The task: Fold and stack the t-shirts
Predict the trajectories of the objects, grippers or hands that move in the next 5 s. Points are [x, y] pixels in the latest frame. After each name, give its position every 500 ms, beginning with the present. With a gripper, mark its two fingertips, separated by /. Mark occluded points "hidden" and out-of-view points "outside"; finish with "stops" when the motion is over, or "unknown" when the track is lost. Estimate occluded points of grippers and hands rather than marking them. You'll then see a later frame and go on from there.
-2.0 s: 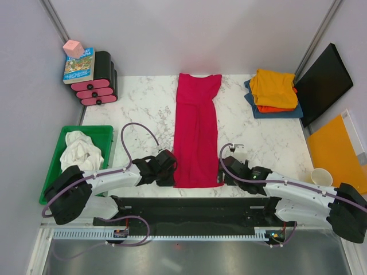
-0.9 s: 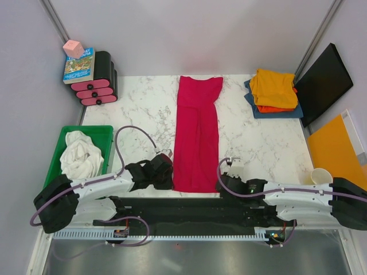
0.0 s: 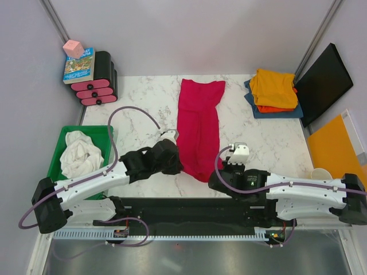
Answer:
crimson t-shirt: [199, 129] [198, 122] [198, 117] [198, 115] [198, 115] [199, 118] [199, 135] [195, 150] [193, 153] stops
robot's left gripper: [182, 167]/[182, 167] [177, 143]/[177, 143] [177, 123]/[177, 123] [179, 113]/[179, 113] [171, 118]/[183, 117] [181, 144]/[189, 145] [187, 167]/[194, 168] [175, 189]/[182, 189] [171, 186]/[185, 187] [165, 188]/[179, 189] [164, 189]/[178, 189]
robot's right gripper: [225, 168]/[225, 168] [228, 146]/[228, 146] [221, 127]/[221, 127] [217, 119]/[217, 119] [211, 118]/[218, 118] [207, 142]/[208, 142] [210, 161]/[211, 161] [218, 178]/[219, 178] [206, 181]/[221, 180] [205, 193]/[219, 191] [209, 195]/[211, 195]

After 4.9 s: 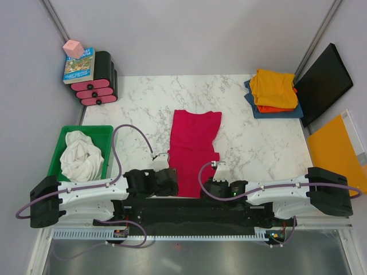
crimson t-shirt: [194, 154] [194, 154] [194, 154] [197, 155] [198, 150] [198, 143] [196, 138] [199, 135] [200, 130] [199, 126] [199, 124]
robot's left gripper: [165, 189]/[178, 189] [163, 194]/[174, 194] [169, 195]/[170, 195] [175, 194]/[175, 194] [180, 186]/[180, 186] [183, 170]/[183, 170] [176, 139]/[176, 139] [181, 119]/[181, 119] [180, 116]/[180, 116] [180, 108]/[181, 108] [172, 110]/[185, 109]
robot's right gripper: [208, 195]/[212, 194] [209, 195]/[209, 195] [209, 196]/[210, 196] [212, 195]/[213, 195] [216, 183]/[216, 183] [219, 159]/[220, 159] [216, 137]/[216, 137] [218, 121]/[218, 121] [215, 118]/[215, 118] [212, 108]/[213, 108] [212, 107]/[218, 108]

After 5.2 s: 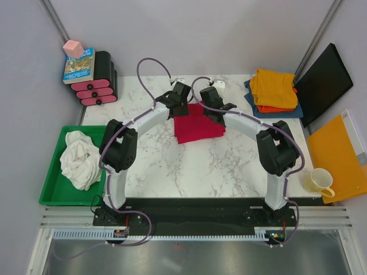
crimson t-shirt: [198, 123] [198, 126] [197, 131] stops
robot's left gripper: [181, 113]/[186, 113] [184, 134]/[187, 134] [179, 141]/[189, 141] [172, 131]/[188, 131] [171, 149]/[185, 150] [168, 152]/[182, 154] [165, 157]/[179, 158] [176, 152]/[193, 156] [179, 127]/[199, 127] [180, 132]/[198, 131] [192, 116]/[201, 116]
robot's right gripper: [211, 109]/[211, 109] [210, 129]/[210, 129] [207, 135]/[217, 135] [242, 104]/[263, 109] [263, 133]/[282, 140] [255, 131]/[274, 134] [249, 128]/[268, 129] [249, 128]/[268, 129] [247, 129]/[266, 129] [234, 91]/[250, 84] [235, 129]/[249, 122]

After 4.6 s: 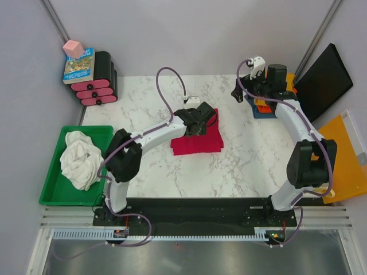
robot's left gripper: [181, 131]/[198, 130] [193, 114]/[202, 113] [189, 114]/[200, 114] [183, 101]/[198, 99] [186, 141]/[198, 141] [188, 142]/[200, 142] stops
robot's right gripper: [233, 94]/[248, 87] [236, 129]/[249, 122] [237, 129]/[252, 123] [235, 126]/[249, 124] [221, 129]/[235, 126] [224, 117]/[238, 116] [217, 129]/[231, 124] [217, 133]/[231, 128] [215, 127]/[229, 123] [214, 134]/[227, 130] [214, 133]/[225, 129]

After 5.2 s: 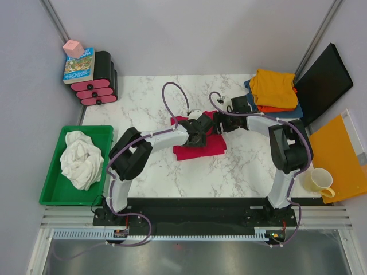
crimson t-shirt: [198, 136] [198, 136] [200, 136] [201, 135] [206, 137] [216, 133] [227, 119] [237, 104] [247, 92] [255, 86] [264, 81]
robot's left gripper: [188, 144]/[200, 144] [188, 144]/[200, 144] [189, 143]/[201, 143] [189, 143]/[202, 143] [185, 142]/[203, 142] [172, 142]/[191, 139] [159, 165]/[179, 161] [161, 169]/[180, 165] [162, 174]/[181, 169] [164, 177]/[184, 173] [167, 177]/[186, 174]
robot's right gripper: [213, 133]/[223, 130] [211, 134]/[221, 131] [216, 134]/[227, 132] [218, 134]/[221, 133] [223, 135]/[223, 135] [231, 130]/[231, 130] [241, 106]/[241, 106] [245, 86]/[245, 86] [258, 78]/[258, 78] [271, 69]/[271, 69] [284, 65]/[284, 65]

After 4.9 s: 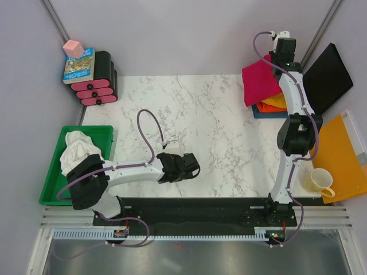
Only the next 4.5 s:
crimson t-shirt: [263, 81] [268, 80] [266, 77] [266, 70] [267, 67] [268, 73] [269, 81] [270, 83] [272, 84] [274, 84]
robot's left gripper: [166, 177]/[186, 173] [169, 177]/[188, 174] [174, 177]/[193, 174] [174, 178]/[193, 175] [175, 179]/[194, 176] [176, 181]/[195, 178] [180, 181]/[199, 179] [185, 181]/[204, 180] [190, 182]/[210, 181] [194, 182]/[214, 182]
robot's right gripper: [283, 66]/[283, 66] [295, 64]/[295, 64] [285, 61]/[285, 61] [284, 50]/[284, 50] [282, 50]/[282, 50] [290, 54]/[290, 54] [293, 75]/[293, 75] [290, 83]/[290, 83] [283, 82]/[301, 82] [274, 72]/[292, 71]

